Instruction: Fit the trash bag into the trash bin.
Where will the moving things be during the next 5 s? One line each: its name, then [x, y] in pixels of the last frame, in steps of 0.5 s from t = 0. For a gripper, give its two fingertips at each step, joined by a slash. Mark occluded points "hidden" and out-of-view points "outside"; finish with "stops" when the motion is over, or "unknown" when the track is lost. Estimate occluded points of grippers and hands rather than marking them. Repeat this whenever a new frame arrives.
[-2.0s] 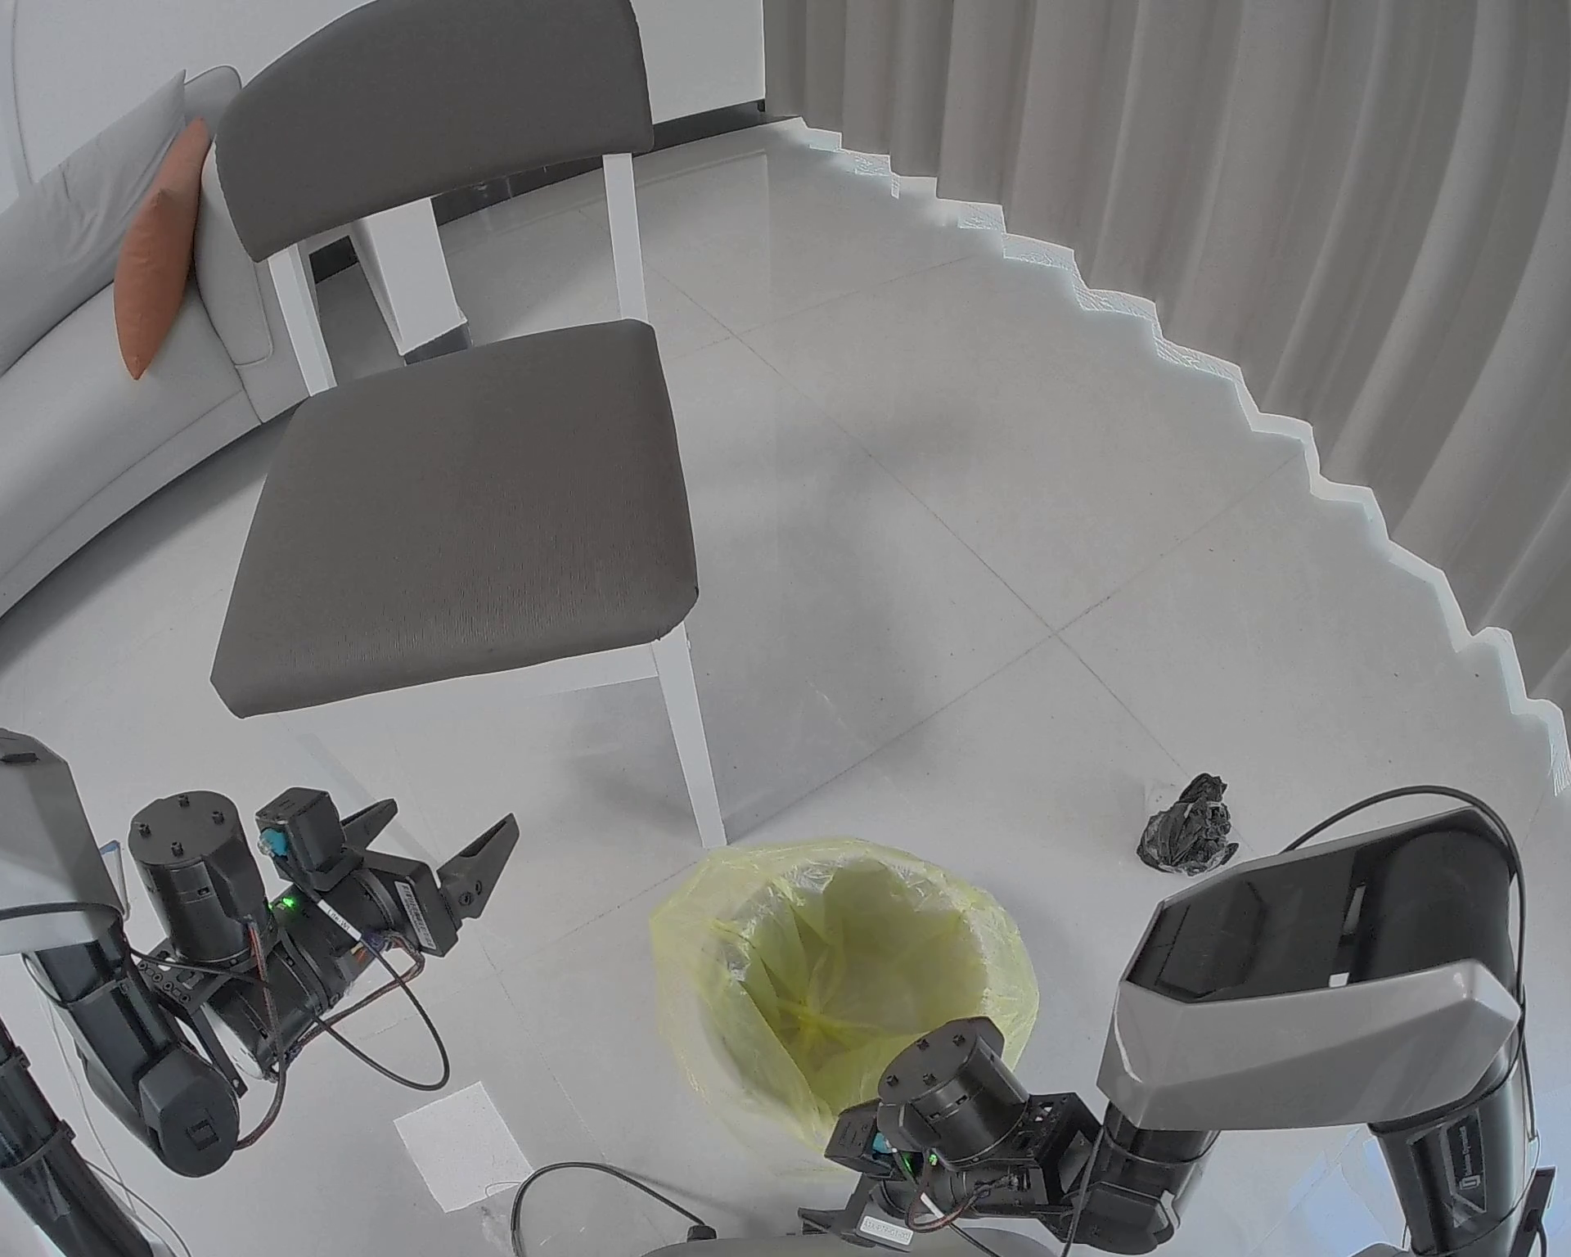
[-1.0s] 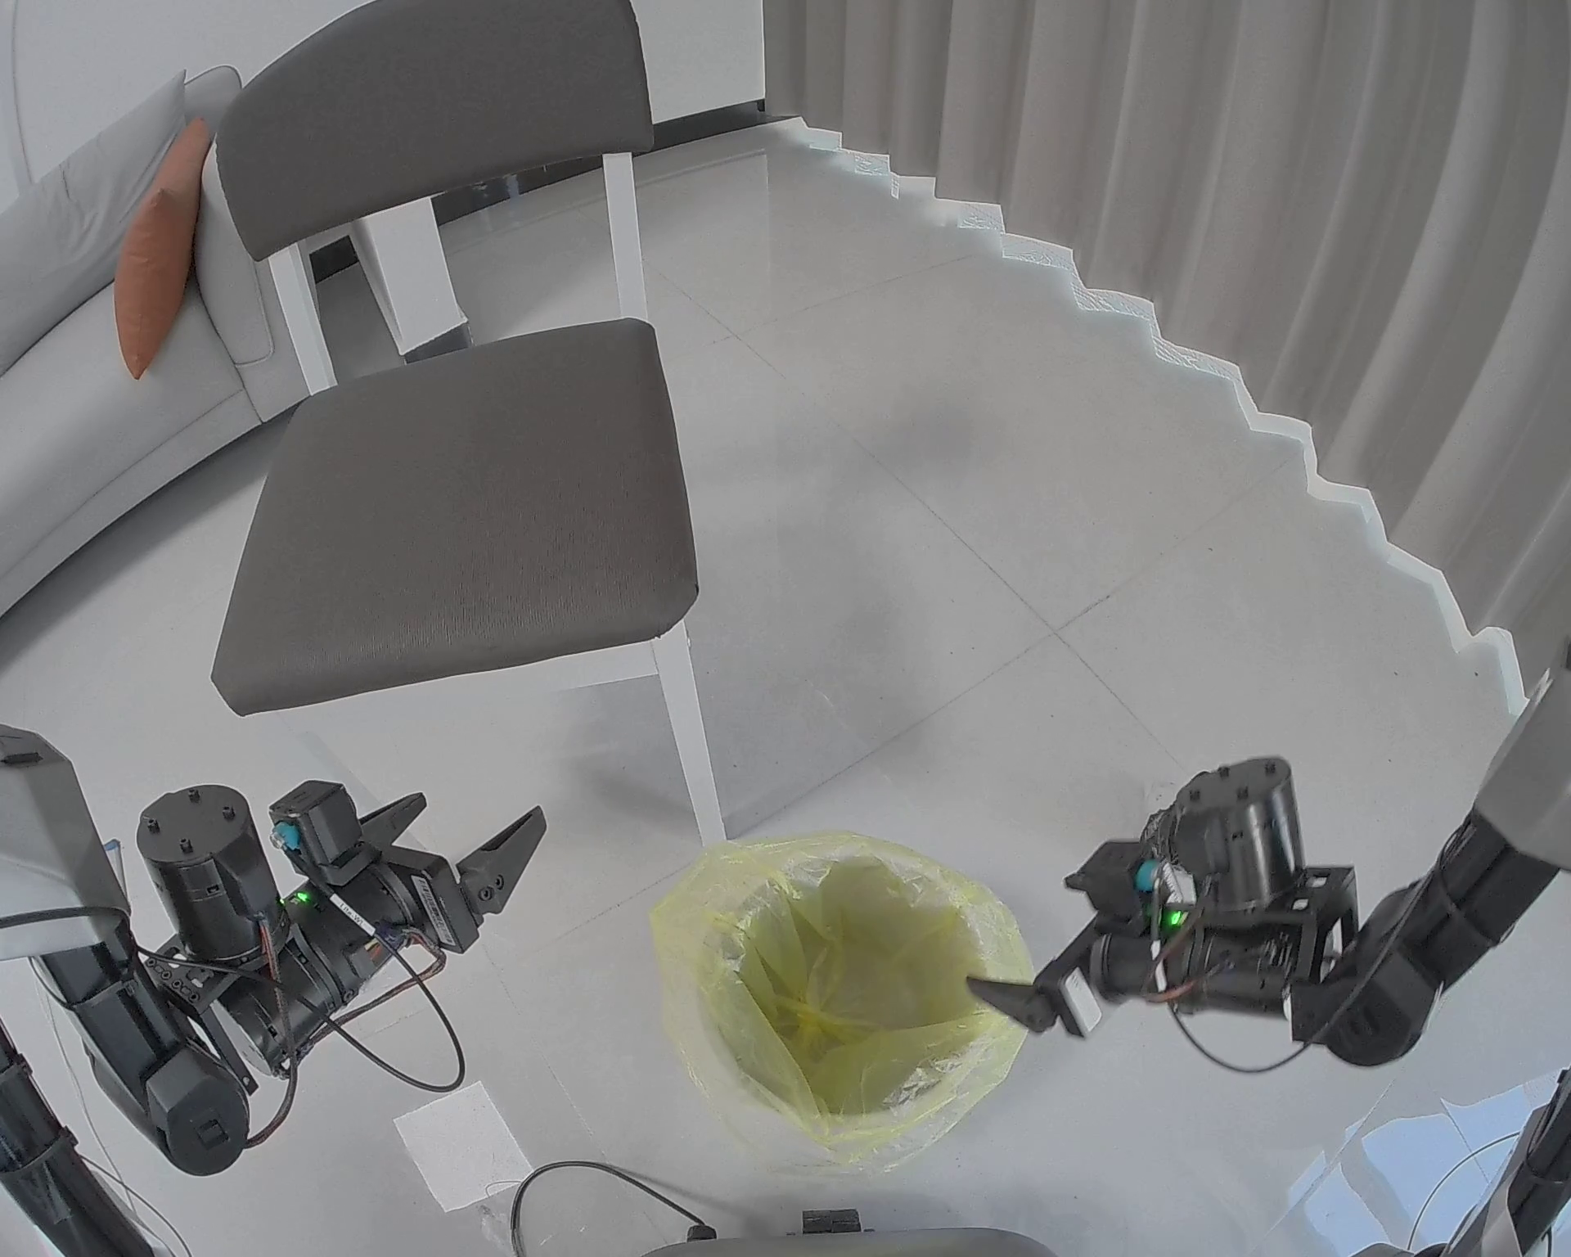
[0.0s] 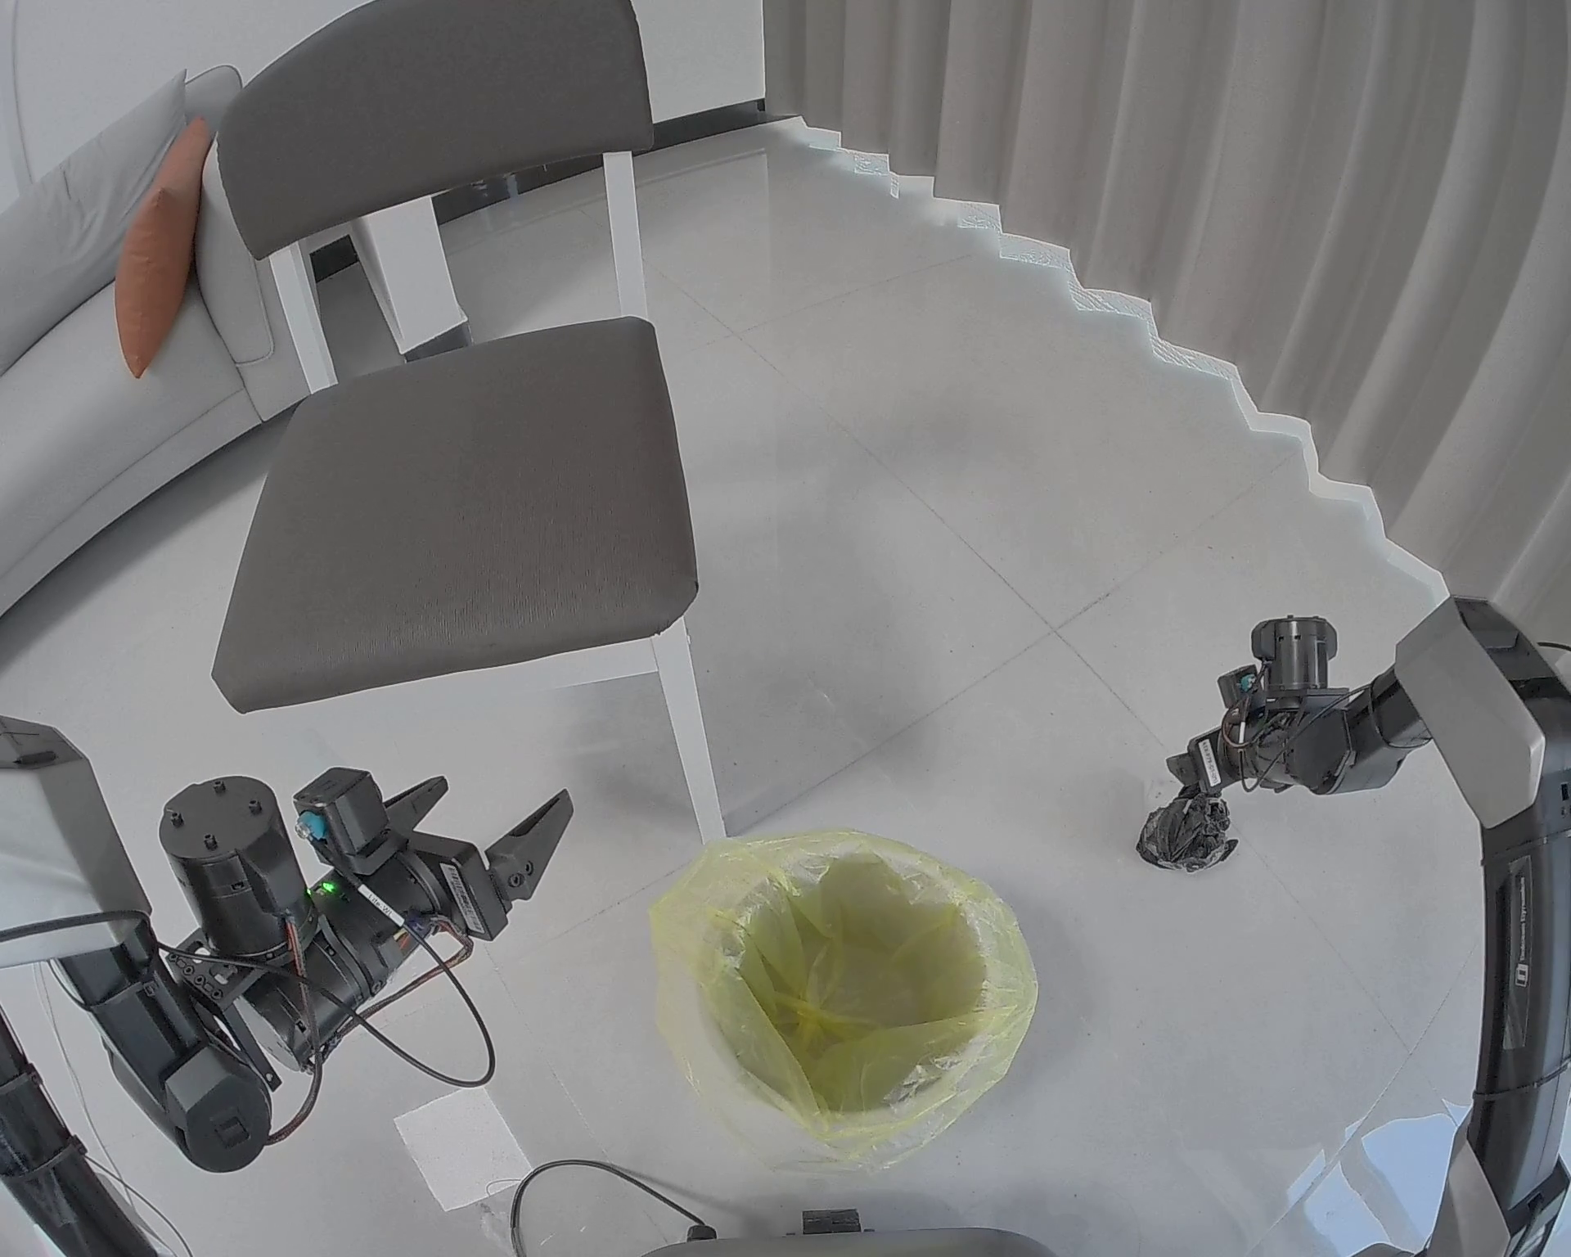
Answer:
crumpled black plastic bag: [1188, 827] [1188, 827] [1187, 839] [1146, 846] [1046, 818] [936, 956] [880, 1009] [873, 996] [880, 1018] [866, 1038] [850, 1010]
white tissue: [1169, 805] [1169, 805] [1168, 815] [1121, 811] [1009, 765] [877, 900] [820, 959] [824, 950] [833, 976] [817, 1001] [809, 982]
robot's left gripper: [449, 790]/[567, 809] [442, 792]/[562, 809] [441, 788]/[561, 803] [445, 791]/[566, 808] [441, 805]/[565, 821] [422, 804]/[550, 815] [400, 795]/[528, 804] [392, 793]/[520, 801] [384, 801]/[513, 810] [373, 813]/[500, 823] [352, 810]/[478, 816]
robot's right gripper: [1177, 759]/[1255, 726] [1160, 796]/[1234, 765] [1191, 807]/[1199, 804] [1201, 812]/[1205, 810] [1104, 743]/[1109, 738] [961, 939]/[966, 931] [884, 985]/[888, 978] [880, 950]/[884, 944] [913, 993]/[917, 987] [861, 1014]/[864, 1008] [852, 983]/[854, 977]

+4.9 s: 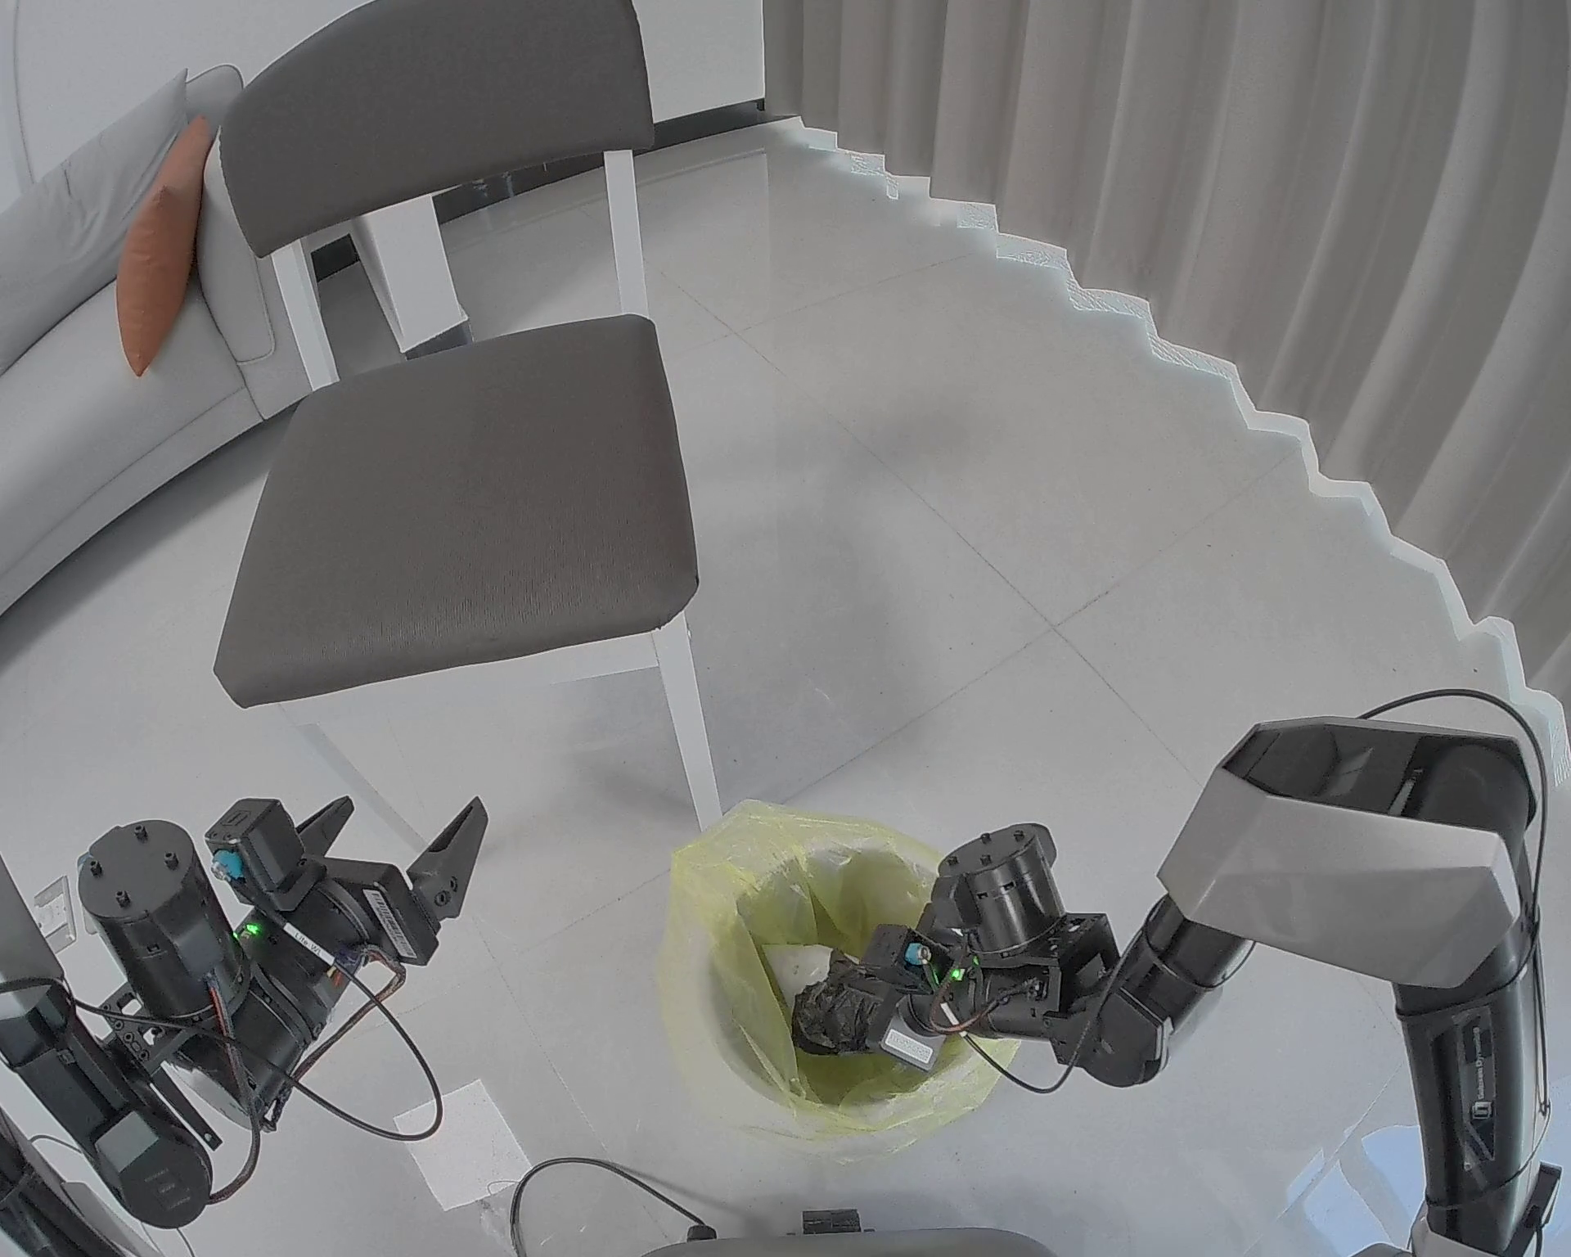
crumpled black plastic bag: [849, 1009] [854, 1016] [874, 1024] [875, 1025] [876, 1026] [876, 1026] [876, 1026] [866, 1037] [859, 1053] stops
white tissue: [808, 980] [813, 989] [817, 1014] [817, 1015] [817, 1016] stops
robot's left gripper: [355, 810]/[481, 818] [337, 810]/[461, 815] [333, 813]/[457, 817] [394, 788]/[525, 794] [516, 915]/[642, 934] [599, 918]/[715, 935] [661, 941]/[771, 987] [610, 964]/[718, 1010] [551, 946]/[663, 984] [571, 945]/[685, 975] [536, 956]/[653, 986]
robot's right gripper: [852, 982]/[854, 976] [852, 997]/[855, 990] [818, 1040]/[864, 936] [825, 1021]/[882, 907] [969, 915]/[1067, 809] [1092, 913]/[1195, 810] [1092, 931]/[1193, 826] [1084, 942]/[1184, 836] [1087, 938]/[1188, 832] [1091, 932]/[1192, 827] [1103, 926]/[1205, 822]

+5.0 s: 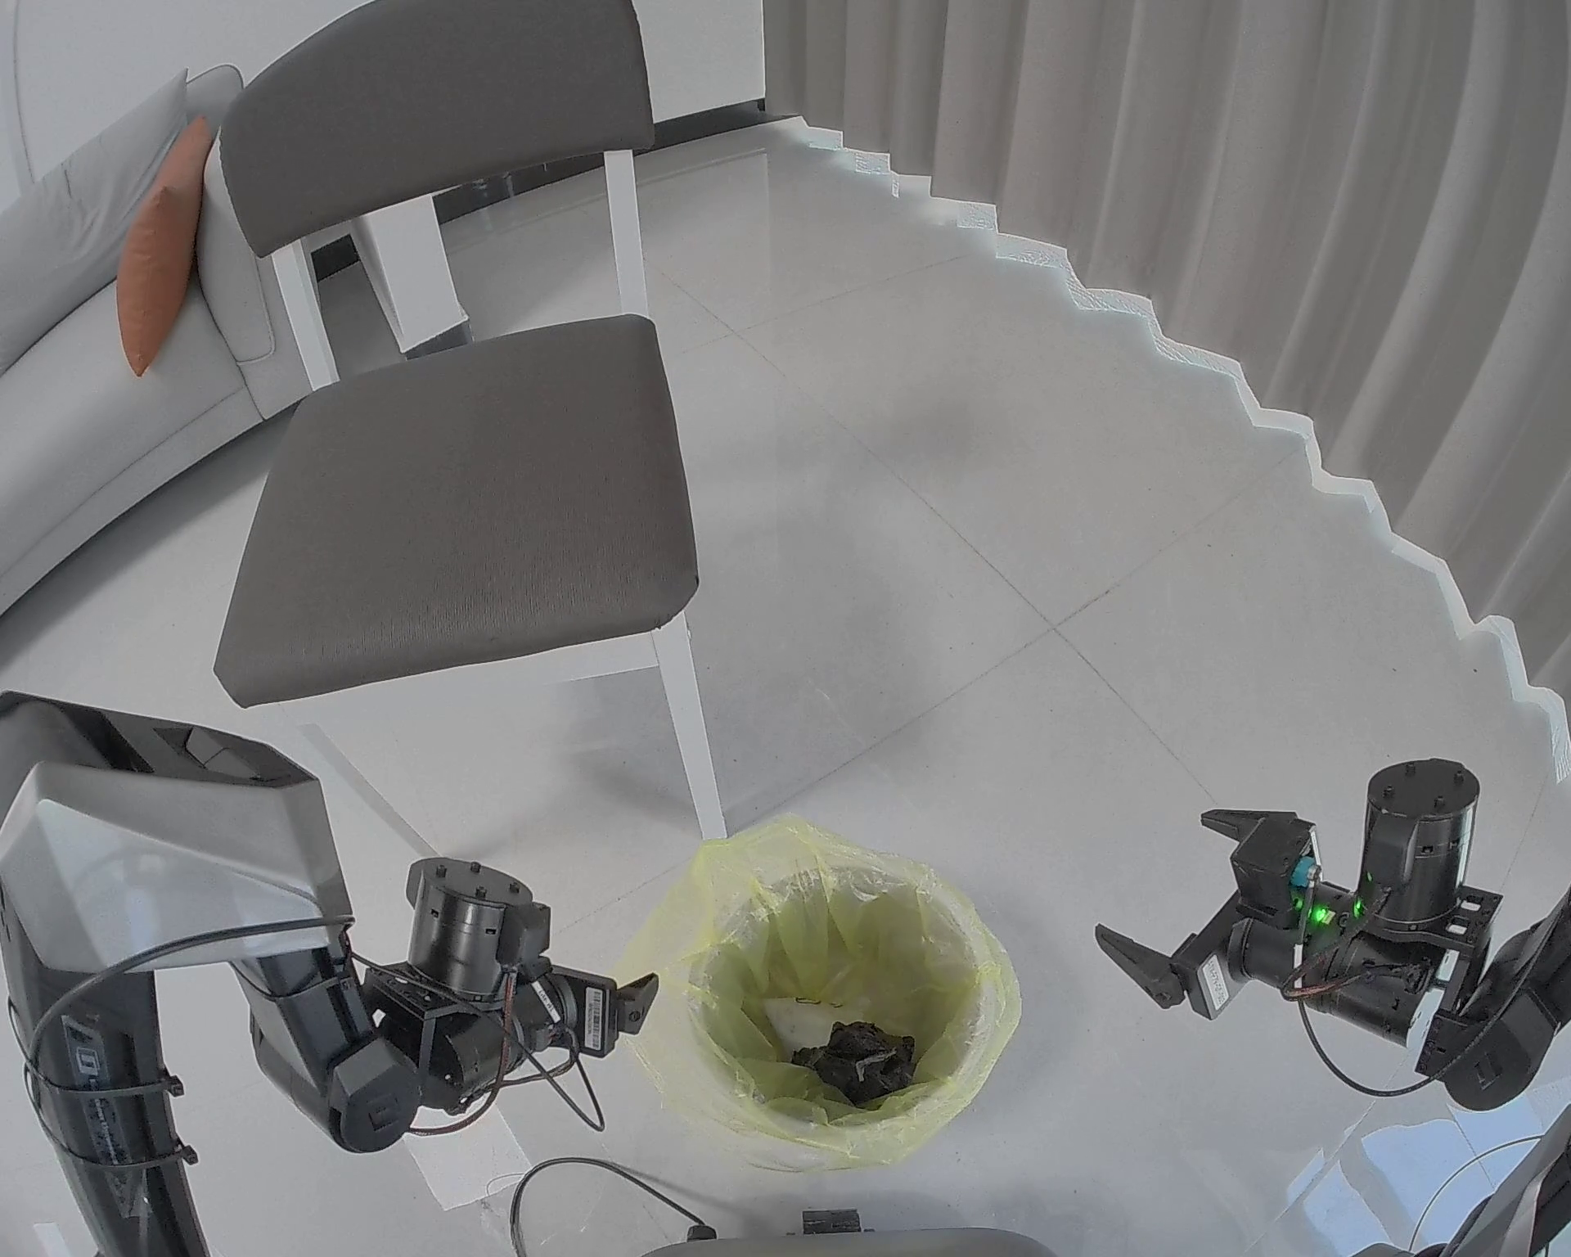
robot's left gripper: [536, 956]/[653, 986] [557, 977]/[668, 1006] [575, 973]/[679, 1008] [566, 962]/[672, 996] [506, 911]/[620, 943] [387, 842]/[517, 884] [197, 890]/[314, 940] [69, 959]/[159, 1006] [73, 1048]/[180, 1099] stops
robot's right gripper: [1103, 926]/[1205, 822] [1097, 894]/[1201, 791] [1066, 753]/[1172, 659] [1090, 743]/[1195, 653] [1166, 759]/[1275, 680] [1316, 822]/[1424, 758] [1442, 948]/[1537, 889] [1496, 1025]/outside [1485, 1050]/[1567, 995] stops

